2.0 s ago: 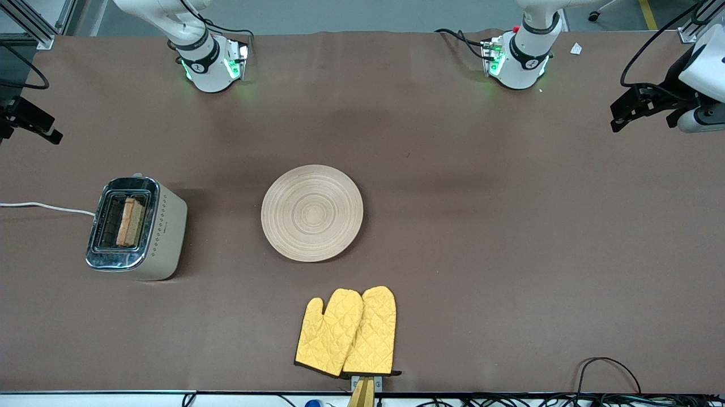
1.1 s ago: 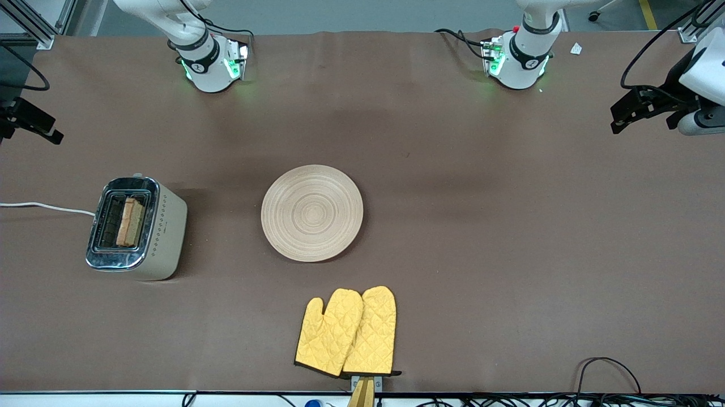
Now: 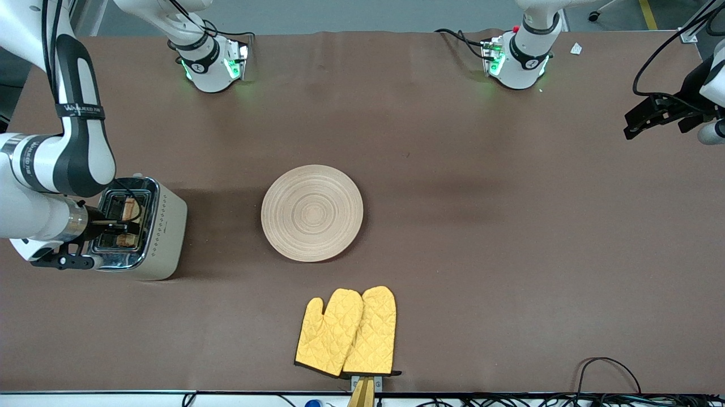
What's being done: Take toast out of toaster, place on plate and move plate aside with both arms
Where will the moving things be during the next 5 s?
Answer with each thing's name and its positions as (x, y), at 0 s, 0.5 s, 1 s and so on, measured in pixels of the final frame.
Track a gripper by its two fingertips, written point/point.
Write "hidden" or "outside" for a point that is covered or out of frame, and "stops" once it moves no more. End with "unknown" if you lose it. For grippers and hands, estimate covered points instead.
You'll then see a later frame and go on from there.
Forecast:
slice of toast: (131, 223) (125, 220) (122, 203) (186, 192) (263, 208) (303, 212) (314, 228) stops
robot's left gripper: (628, 136)/(677, 130) (626, 142)/(674, 136) (614, 154)/(660, 149) (568, 173)/(603, 172) (528, 197)/(552, 201) (473, 213)/(491, 219) (417, 223)/(432, 229) (377, 219)/(390, 224) (357, 211)/(368, 216) (355, 209)/(362, 212) (356, 212)/(358, 213)
robot's right gripper: (109, 229)/(135, 230) (113, 227)/(117, 227) (95, 201)/(99, 201) (174, 195)/(178, 196) (262, 212)/(266, 213) (280, 212)/(302, 218) (224, 219)/(257, 232) (101, 209)/(139, 214) (47, 163)/(88, 166) (34, 136)/(78, 139) (10, 142)/(59, 144)

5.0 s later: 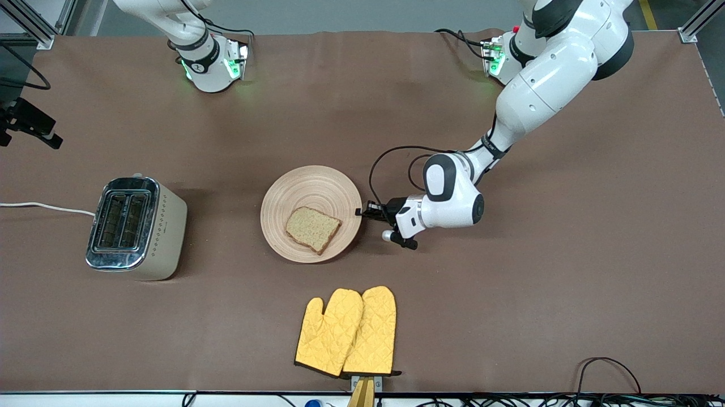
slice of toast: (313, 230) (324, 258) (388, 291) (477, 286) (531, 278) (539, 272) stops
round wooden plate: (312, 214) (322, 241) (381, 272) (472, 269) (527, 262) (534, 256) stops
robot's left gripper: (356, 212)/(358, 213) (370, 237)/(372, 238) (436, 259)/(438, 259) (529, 257)/(530, 257) (582, 248)/(582, 248) (580, 241)/(580, 241) (590, 242)/(593, 243) (618, 253)/(628, 254) (596, 285)/(613, 278) (572, 291)/(598, 281) (570, 241)/(611, 233)

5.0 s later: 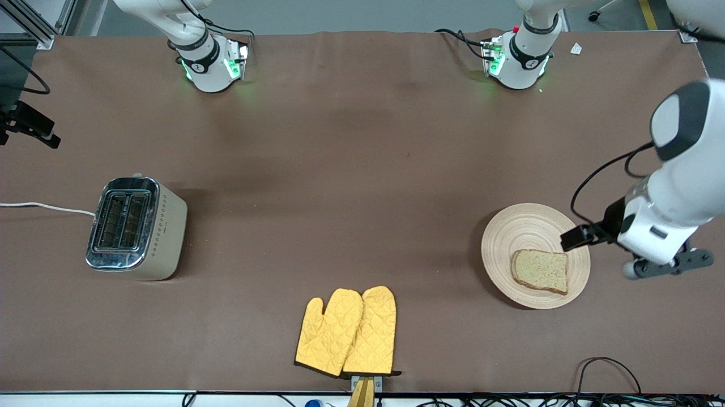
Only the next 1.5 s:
robot's left gripper: (566, 246)/(606, 238) (617, 187)/(671, 183) (626, 135)/(679, 131) (607, 119)/(658, 117)

